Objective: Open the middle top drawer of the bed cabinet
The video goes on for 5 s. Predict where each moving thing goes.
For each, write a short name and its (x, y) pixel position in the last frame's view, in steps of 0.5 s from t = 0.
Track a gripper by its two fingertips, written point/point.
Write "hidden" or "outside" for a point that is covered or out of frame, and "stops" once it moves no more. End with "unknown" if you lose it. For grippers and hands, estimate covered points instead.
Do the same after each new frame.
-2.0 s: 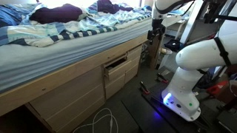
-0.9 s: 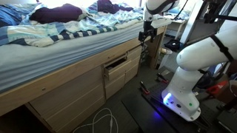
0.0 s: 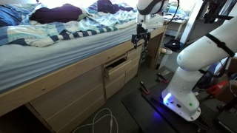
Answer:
gripper: (145, 46)/(136, 48) (138, 55)/(128, 55) (136, 62)/(126, 62) (136, 64)/(125, 64) (132, 65)/(123, 64) (135, 72)/(126, 69) (132, 75)/(124, 72) (130, 73)/(123, 68) (129, 73)/(123, 68) (129, 75)/(124, 69) (126, 74)/(120, 68)

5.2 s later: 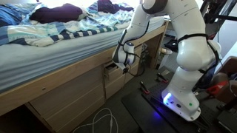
small wooden drawer: (117, 68) (117, 68) (117, 68) (117, 68) (117, 68) (117, 68) (117, 68) (118, 68) (119, 69) (121, 71) (123, 72)
gripper: (124, 73)/(118, 68) (123, 72)/(118, 67) (123, 71)/(118, 66) (121, 72)/(117, 67) (119, 71)/(117, 68) (119, 71)/(115, 66) (119, 71)/(115, 66) (118, 71)/(117, 69) (121, 72)/(119, 71) (125, 75)/(123, 73) (129, 78)/(127, 76)

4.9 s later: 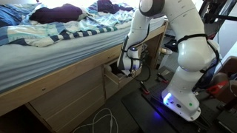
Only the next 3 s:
gripper: (128, 77)/(126, 75) (131, 79)/(129, 77) (133, 80)/(129, 77) (138, 78)/(130, 74) (138, 76)/(130, 71) (137, 72)/(129, 67) (135, 65)/(127, 60)

